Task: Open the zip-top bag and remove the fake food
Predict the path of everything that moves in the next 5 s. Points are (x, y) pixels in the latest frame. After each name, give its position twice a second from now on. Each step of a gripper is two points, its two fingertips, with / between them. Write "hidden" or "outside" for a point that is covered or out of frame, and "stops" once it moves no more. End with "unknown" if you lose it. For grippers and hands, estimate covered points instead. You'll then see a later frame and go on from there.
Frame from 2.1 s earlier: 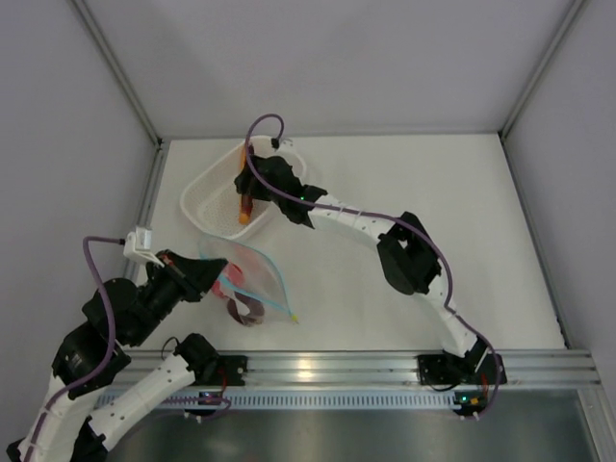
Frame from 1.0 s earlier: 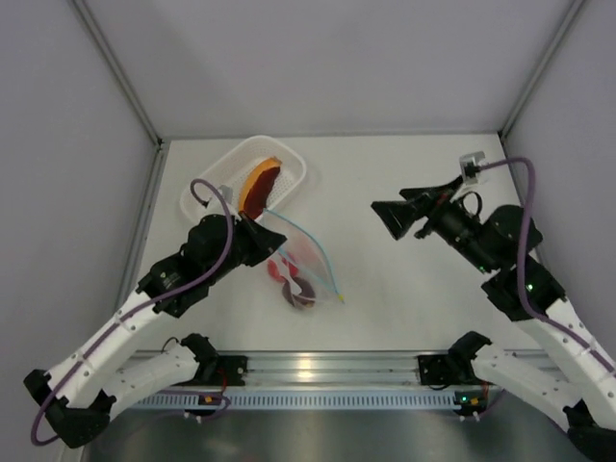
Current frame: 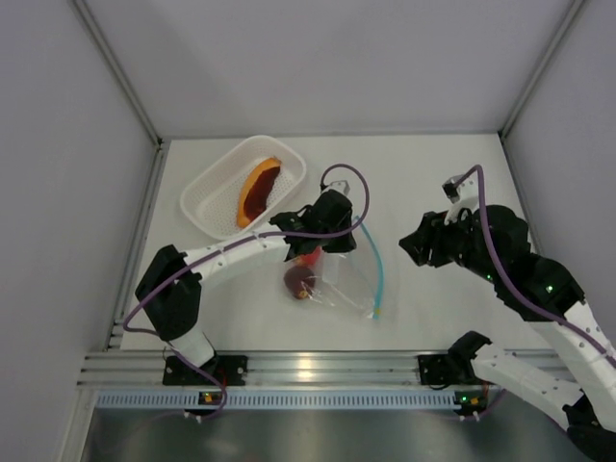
clear zip-top bag with blue seal: (336, 272) (338, 264) (353, 253) (371, 247) (370, 252) (370, 255) (370, 257) (368, 254) (366, 257) (359, 268) (360, 271)
dark red fake apple: (299, 281) (307, 281) (330, 278) (368, 272) (381, 271) (385, 270) (382, 269) (379, 265) (372, 267) (353, 261) (347, 244)
bright red fake tomato: (307, 253) (313, 252) (322, 249) (351, 247) (355, 249) (358, 251) (359, 254) (356, 251) (354, 252) (348, 269) (346, 273)
robot's left gripper: (353, 246)/(354, 246) (356, 239)/(357, 239) (363, 226)/(363, 226) (350, 231)/(350, 231) (340, 247)/(340, 247) (340, 251)/(340, 251) (341, 252)/(341, 252) (339, 251)/(339, 250) (334, 247)/(334, 247) (328, 240)/(328, 240) (324, 242)/(324, 242)
robot's right gripper: (402, 240)/(416, 236) (386, 248)/(390, 247) (359, 239)/(361, 239) (391, 227)/(394, 227) (380, 244)/(389, 241) (373, 259)/(391, 253) (366, 265)/(391, 257) (361, 262)/(387, 254) (360, 265)/(384, 257) (339, 266)/(364, 254) (339, 249)/(364, 239)

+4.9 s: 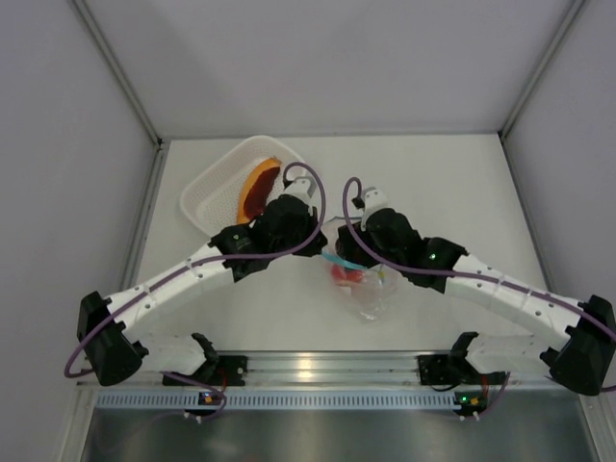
clear zip-top bag with blue seal: (360, 270) (359, 273) (356, 277) (320, 269) (291, 271) (280, 279) (281, 276) (282, 275) (281, 276) (280, 284) (284, 297)
dark red fake apple: (350, 246) (340, 239) (337, 228) (315, 172) (292, 157) (277, 182) stops
bright red fake tomato: (346, 272) (346, 273) (347, 272) (310, 267) (289, 277) (290, 298) (291, 300) (291, 297) (285, 298) (282, 308) (289, 325)
robot's left gripper: (324, 240)/(325, 240) (322, 242)/(323, 242) (315, 242)/(316, 242) (287, 248)/(288, 248) (262, 258)/(263, 258) (253, 265)/(254, 265) (250, 259)/(251, 259) (249, 256)/(250, 256) (254, 262)/(255, 262) (254, 279)/(255, 279) (256, 283)/(256, 283)
robot's right gripper: (340, 253)/(366, 242) (333, 247)/(357, 236) (327, 237)/(348, 224) (322, 168)/(346, 163) (270, 167)/(294, 163) (258, 175)/(287, 165) (281, 167)/(299, 159) (267, 256)/(274, 251) (263, 264)/(269, 260) (267, 291)/(283, 280) (276, 320)/(299, 302)

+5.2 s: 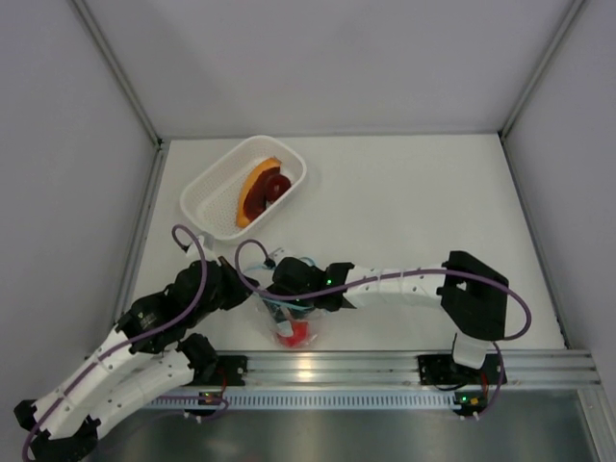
clear zip-top bag with blue seal: (287, 303) (300, 271) (315, 286) (325, 293) (323, 290) (317, 282) (311, 294) (309, 299) (319, 297) (314, 297) (309, 293)
bright red fake tomato: (293, 332) (302, 297) (327, 301) (327, 301) hidden hidden (301, 267) (298, 274) (308, 263) (302, 260) (292, 252)
robot's left gripper: (255, 283)/(256, 282) (267, 236)/(268, 235) (278, 279)/(278, 279) (288, 285)/(288, 285) (291, 275)/(291, 274) (283, 257)/(283, 257) (277, 258)/(278, 258) (282, 261)/(283, 261) (285, 260)/(286, 260) (291, 259)/(292, 259) (279, 252)/(279, 252)
robot's right gripper: (277, 322)/(302, 303) (295, 270)/(323, 255) (311, 298)/(339, 281) (320, 312)/(350, 295) (313, 299)/(339, 283) (294, 281)/(320, 261) (291, 289)/(314, 267) (291, 298)/(308, 270) (300, 282)/(322, 259) (295, 278)/(315, 257) (279, 264)/(302, 241)

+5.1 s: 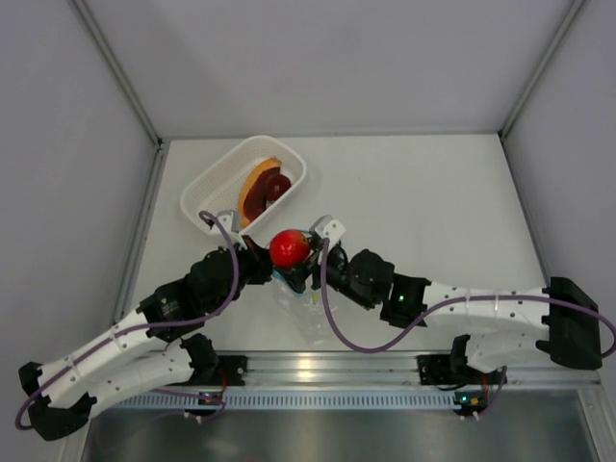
clear zip-top bag with blue seal: (308, 292) (297, 265) (292, 276) (289, 281) (285, 282) (278, 270) (278, 255) (334, 247) (357, 236) stops
bright red fake tomato: (290, 249) (286, 241) (276, 236) (285, 179) (273, 151) hidden hidden (223, 198) (218, 197) hidden (223, 201)
robot's left gripper: (277, 253)/(277, 253) (272, 255)/(273, 255) (259, 250)/(260, 250) (254, 268)/(255, 267) (250, 269)/(251, 269) (241, 265)/(242, 265) (260, 229)/(261, 229) (345, 207)/(346, 207) (348, 183)/(382, 185) (219, 208)/(259, 201) (172, 246)/(212, 235)
robot's right gripper: (278, 262)/(301, 239) (286, 248)/(312, 225) (261, 286)/(272, 255) (291, 170)/(314, 157) (257, 159)/(280, 152) (261, 156)/(291, 145) (370, 163)/(410, 157) (487, 221)/(535, 228) (480, 234)/(528, 239) (466, 238)/(513, 242) (461, 243)/(505, 247)

